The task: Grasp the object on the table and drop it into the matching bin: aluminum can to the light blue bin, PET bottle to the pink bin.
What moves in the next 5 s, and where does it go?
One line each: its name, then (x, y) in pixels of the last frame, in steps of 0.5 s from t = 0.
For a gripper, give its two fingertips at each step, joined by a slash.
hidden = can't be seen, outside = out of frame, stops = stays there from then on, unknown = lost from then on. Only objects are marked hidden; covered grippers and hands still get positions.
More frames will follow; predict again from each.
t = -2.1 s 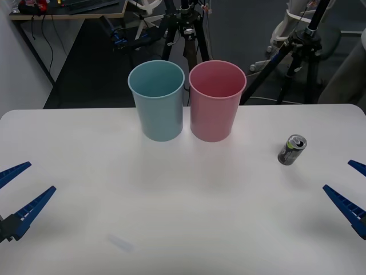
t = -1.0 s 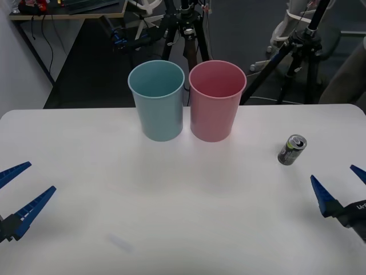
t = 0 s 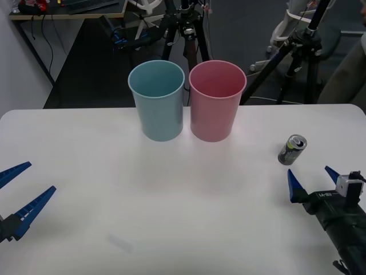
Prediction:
dark aluminum can: (292, 150) (292, 150) (292, 150) (292, 150) (292, 150) (292, 150) (291, 150) (290, 149) (296, 145) (298, 131) (270, 102)
robot's right gripper: (292, 171)/(326, 168) (280, 164)/(313, 162) (273, 158)/(305, 156) (269, 151)/(300, 149) (275, 145)/(306, 143) (272, 145)/(304, 143) (281, 144)/(295, 143) (286, 143)/(288, 143) (290, 135)/(292, 135) (295, 128)/(298, 127) (266, 92)/(268, 91)

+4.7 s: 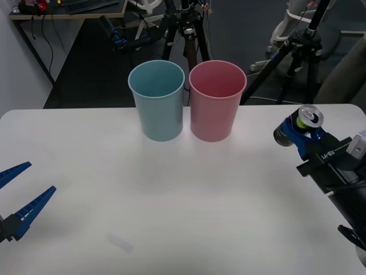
dark aluminum can: (298, 125) (256, 90) (215, 64) (177, 40) (171, 48) (164, 56) hidden hidden hidden hidden hidden
robot's right gripper: (291, 116)/(294, 115) (245, 79)/(247, 78) (191, 52)/(193, 51) (169, 28)/(171, 27) (158, 32)/(160, 31) (150, 37)/(159, 34) (135, 42)/(169, 30) (137, 44)/(170, 31) (168, 71)/(201, 55) (226, 107)/(256, 89) (287, 135)/(320, 122)

